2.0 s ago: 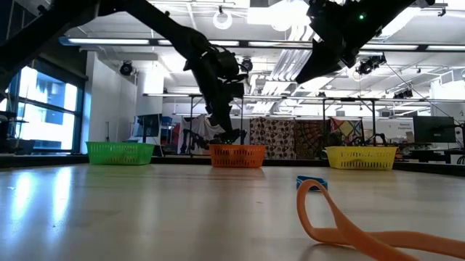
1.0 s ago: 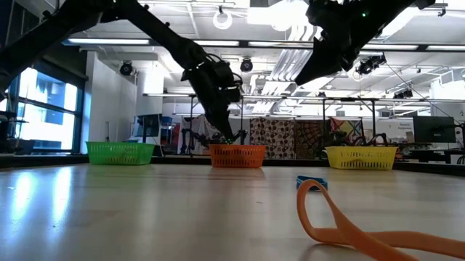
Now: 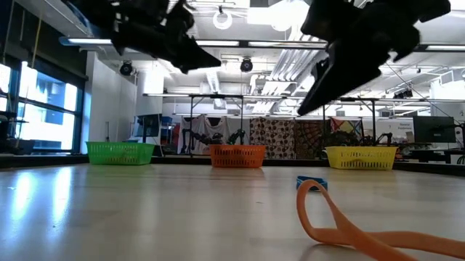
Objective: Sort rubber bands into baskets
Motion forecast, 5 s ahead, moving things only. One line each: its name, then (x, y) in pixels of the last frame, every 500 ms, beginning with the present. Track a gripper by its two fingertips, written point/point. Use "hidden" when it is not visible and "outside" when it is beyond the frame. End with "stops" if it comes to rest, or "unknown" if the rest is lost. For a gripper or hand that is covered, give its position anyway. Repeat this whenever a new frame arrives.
blue rubber band: (312, 183) (312, 183) (305, 176) (312, 139) (339, 126) hidden hidden hidden hidden hidden hidden
robot's left gripper: (221, 65)/(221, 65) (205, 57)/(205, 57) (200, 61)/(200, 61) (199, 64)/(199, 64) (199, 64)/(199, 64) (199, 64)/(199, 64) (199, 64)/(199, 64) stops
robot's right gripper: (306, 108)/(300, 112) (310, 160)/(305, 160) (302, 185)/(302, 185) (301, 124)/(301, 124) (343, 117)/(343, 117) (353, 138)/(353, 138) (352, 157)/(352, 157) (353, 164)/(353, 164) (346, 147)/(349, 147) (339, 146)/(345, 144) (345, 151)/(345, 150)

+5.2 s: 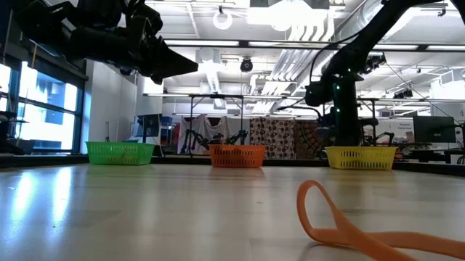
orange rubber band: (381, 229) (381, 229) (381, 229) (381, 229) (381, 229) (387, 230) (397, 225) (411, 213) (405, 210) (359, 178) (240, 105)
robot's left gripper: (198, 68)/(198, 68) (198, 67)/(198, 67) (196, 59)/(196, 59) (195, 58)/(195, 58) (194, 63)/(194, 63) (193, 65)/(193, 65) (193, 65)/(193, 65) (192, 68)/(192, 68) (191, 71)/(191, 71) (190, 69)/(190, 69) (188, 58)/(184, 53)
robot's right gripper: (350, 158)/(350, 158) (348, 136)/(348, 136) (336, 117)/(336, 117) (346, 73)/(344, 76) outside/(416, 117) outside outside outside outside/(426, 247) (384, 179)/(383, 179) (252, 106)/(252, 106)

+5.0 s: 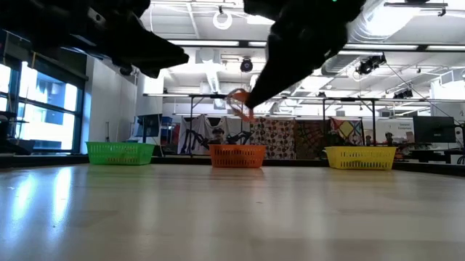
orange rubber band: (240, 105) (225, 94) (224, 91) (210, 85) (168, 102) (128, 123) (123, 139) (120, 148) hidden hidden hidden
robot's left gripper: (188, 58)/(184, 53) (208, 90)/(208, 85) (220, 89)/(221, 84) (213, 89)/(213, 89) (160, 94)/(160, 94) (127, 119)/(127, 119) (123, 134)/(123, 134) (119, 148)/(119, 148) (129, 142)/(131, 143) (152, 114)/(154, 114) (160, 92)/(161, 92)
robot's right gripper: (252, 106)/(252, 106) (230, 92)/(230, 92) (229, 90)/(229, 90) (228, 90)/(230, 90) (228, 92)/(233, 90) (230, 94)/(231, 94) (232, 95)/(232, 95) (234, 97)/(234, 97) (234, 97)/(234, 97) (231, 104)/(231, 104) (218, 111)/(218, 111)

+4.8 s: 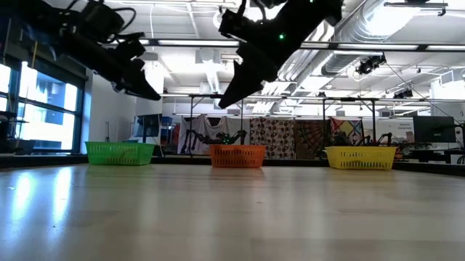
robot's left gripper: (159, 99)/(160, 99) (160, 84)/(161, 84) (165, 69)/(166, 68) (167, 61)/(168, 60) (165, 52)/(165, 51) (147, 57)/(147, 57) (132, 58)/(132, 57) (124, 53)/(124, 53) (125, 73)/(125, 73) stops
robot's right gripper: (222, 106)/(222, 106) (228, 107)/(228, 107) (303, 89)/(303, 89) (344, 65)/(344, 65) (351, 64)/(351, 64) (356, 68)/(356, 68) (359, 73)/(359, 73) (356, 76)/(356, 76) stops

